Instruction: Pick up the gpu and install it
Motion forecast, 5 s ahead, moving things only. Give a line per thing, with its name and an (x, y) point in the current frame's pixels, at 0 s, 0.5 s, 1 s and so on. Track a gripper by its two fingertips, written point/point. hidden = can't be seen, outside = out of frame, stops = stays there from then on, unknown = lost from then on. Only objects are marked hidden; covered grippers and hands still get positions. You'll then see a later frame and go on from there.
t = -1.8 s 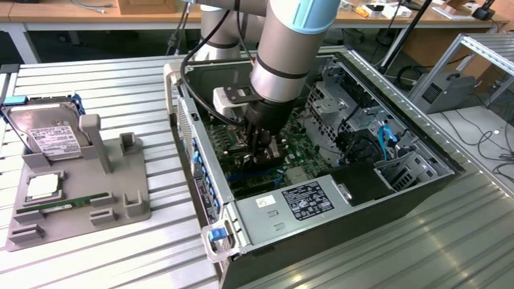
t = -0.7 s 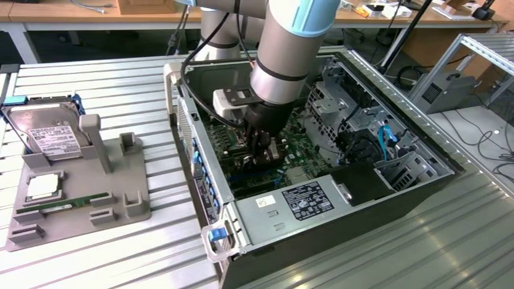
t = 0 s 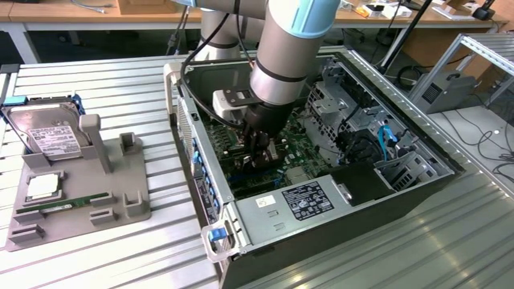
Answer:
gripper: (247, 158)/(251, 168) (245, 152)/(254, 172) (245, 149)/(255, 171) (247, 141)/(256, 162) (250, 148)/(252, 151) (260, 147)/(260, 147) (263, 139)/(263, 139) (274, 135)/(274, 136) (280, 134)/(280, 134) stops

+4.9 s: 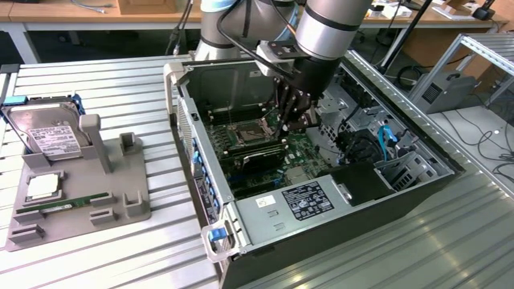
gripper: (280, 134)/(280, 134) (267, 138)/(267, 138) (251, 145)/(251, 146) (246, 150)/(246, 150) (244, 152)/(244, 152) (241, 155)/(241, 155) (240, 156)/(240, 156) (238, 159)/(238, 159) stops

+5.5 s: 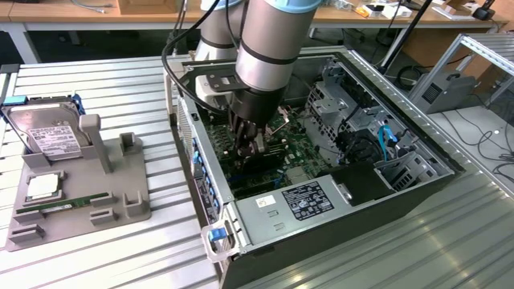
gripper: (238, 158)/(238, 158) (237, 156)/(237, 156) (236, 155)/(236, 155) (236, 157)/(236, 157) (236, 161)/(236, 162) (236, 163)/(236, 163) (240, 162)/(240, 162) (248, 159)/(248, 159) (259, 156)/(259, 156) (264, 149)/(264, 149) (273, 138)/(273, 139)

